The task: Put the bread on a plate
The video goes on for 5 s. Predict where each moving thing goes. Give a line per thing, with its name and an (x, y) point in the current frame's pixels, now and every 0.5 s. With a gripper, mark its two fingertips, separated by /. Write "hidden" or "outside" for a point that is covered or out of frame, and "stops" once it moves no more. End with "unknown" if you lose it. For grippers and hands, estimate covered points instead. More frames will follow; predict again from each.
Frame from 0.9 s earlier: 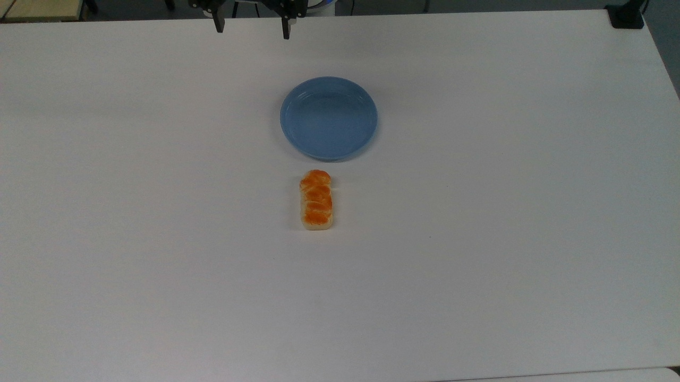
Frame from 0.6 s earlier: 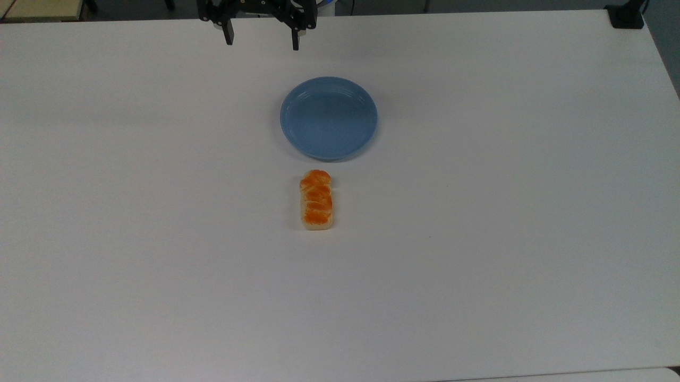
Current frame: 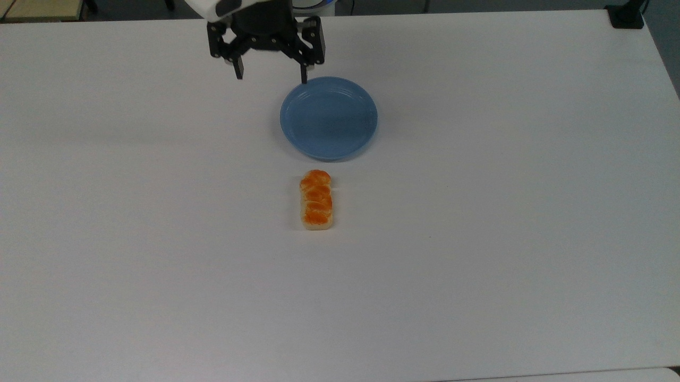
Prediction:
golden bread loaf: (317, 199) (317, 199) (317, 199) (317, 199) (320, 200) (320, 191) (322, 138) (330, 117) stops
gripper: (244, 76)/(301, 79) (276, 148)/(328, 149) (300, 195)/(347, 196) (302, 200)/(348, 201) (303, 210)/(339, 211) (308, 206)/(333, 207) (309, 147)/(333, 147) (319, 129)/(342, 128) (310, 126)/(350, 126) (305, 108)/(352, 109) (288, 56)/(343, 59)

